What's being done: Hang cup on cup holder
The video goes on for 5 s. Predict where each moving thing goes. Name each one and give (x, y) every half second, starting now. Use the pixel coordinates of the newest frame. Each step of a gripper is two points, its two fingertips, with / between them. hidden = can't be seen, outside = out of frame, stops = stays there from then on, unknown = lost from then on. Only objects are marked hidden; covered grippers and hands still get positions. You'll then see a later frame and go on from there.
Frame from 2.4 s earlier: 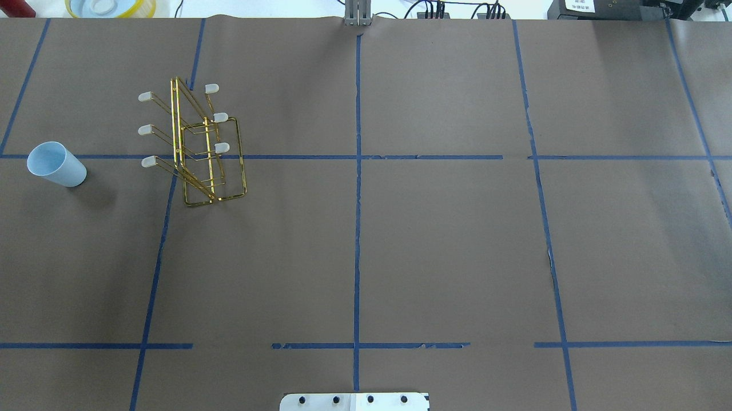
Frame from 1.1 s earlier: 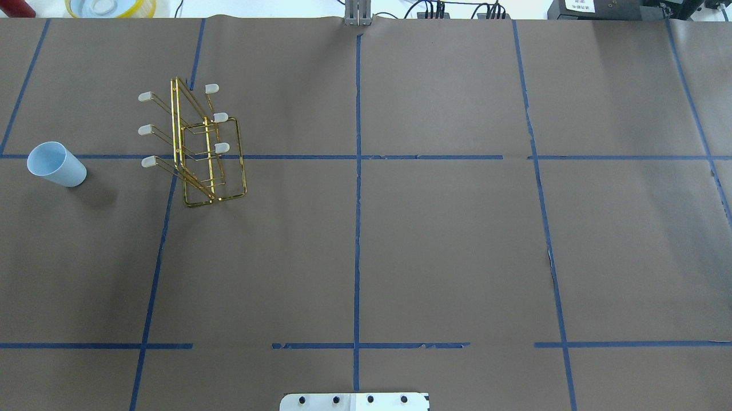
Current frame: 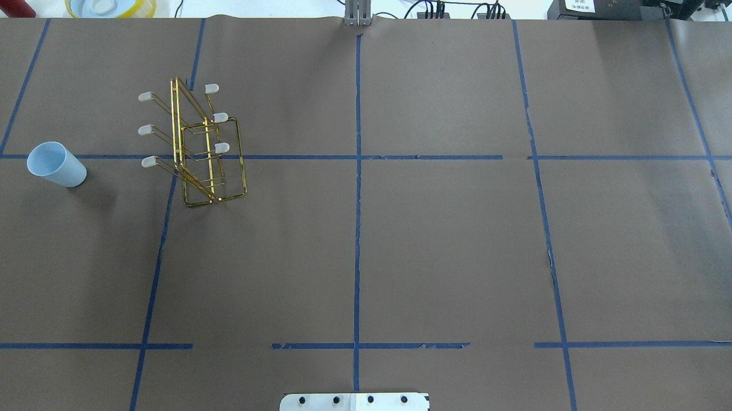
robot's left gripper: outside outside (4, 98)/(51, 95) (14, 134)/(58, 127) (17, 166)/(59, 154) (23, 186)/(68, 179) (6, 184)/(53, 177) (22, 179)/(67, 172) (26, 172)/(70, 165) (33, 161)/(76, 153) (41, 152)/(83, 144)

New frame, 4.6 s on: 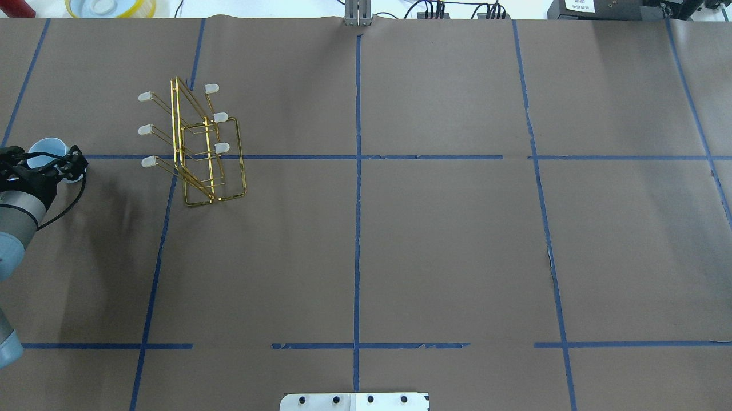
light blue cup: (55, 161) (55, 158) (56, 155) (57, 153) (59, 154) (60, 154) (60, 154) (59, 153) (57, 151) (55, 148) (35, 130)
robot's left gripper: (35, 158)/(77, 150) (43, 151)/(84, 143) (43, 153)/(85, 146) (49, 158)/(90, 151) (54, 160)/(94, 152) (59, 163)/(96, 156) (58, 161)/(93, 155) (58, 160)/(91, 154) (61, 161)/(91, 156) (57, 155)/(86, 151) (36, 138)/(69, 137)

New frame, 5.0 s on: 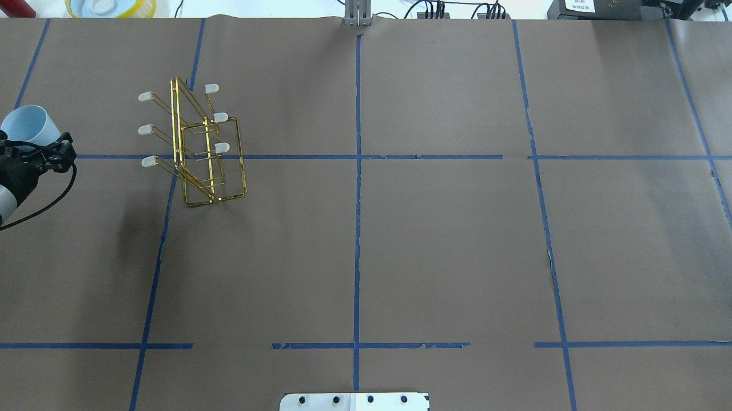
light blue cup: (33, 129) (28, 115) (34, 109) (24, 103) (16, 101) (12, 108) (22, 120) (49, 140) (73, 147) (95, 148) (107, 150)
robot's left gripper: (34, 136)/(68, 137) (23, 112)/(63, 125) (22, 101)/(62, 123) outside/(34, 112) outside/(10, 103) outside outside (35, 108)/(26, 127) (69, 123)/(57, 139) (90, 123)/(77, 138) (100, 126)/(87, 140)

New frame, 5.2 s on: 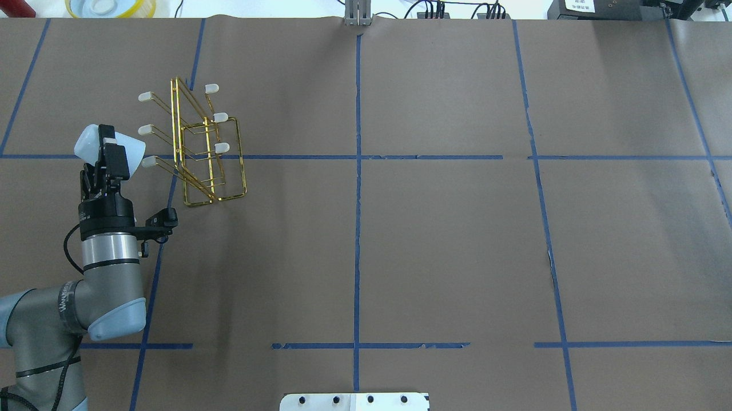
light blue cup: (111, 151) (126, 152) (130, 153) (131, 154) (135, 160) (140, 165) (141, 169) (159, 176) stops
robot's left gripper: (107, 126)/(94, 141) (124, 128)/(110, 142) (126, 131)/(113, 144) (125, 131)/(112, 144) (131, 138)/(118, 151) (136, 144)/(123, 156) (137, 147)/(124, 159) (140, 148)/(121, 165) (118, 143)/(106, 161) (36, 134)/(58, 156) outside/(46, 156)

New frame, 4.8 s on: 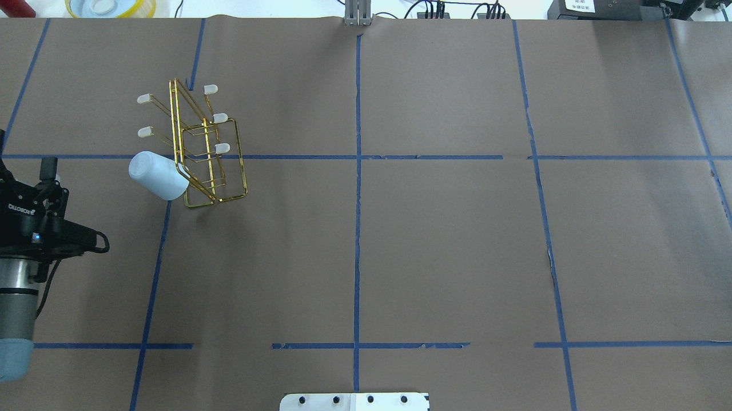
robot's left gripper: outside/(48, 156) outside/(40, 151) (3, 121)/(62, 153) (25, 141)/(60, 176) (4, 142)/(30, 172) outside outside outside outside outside outside

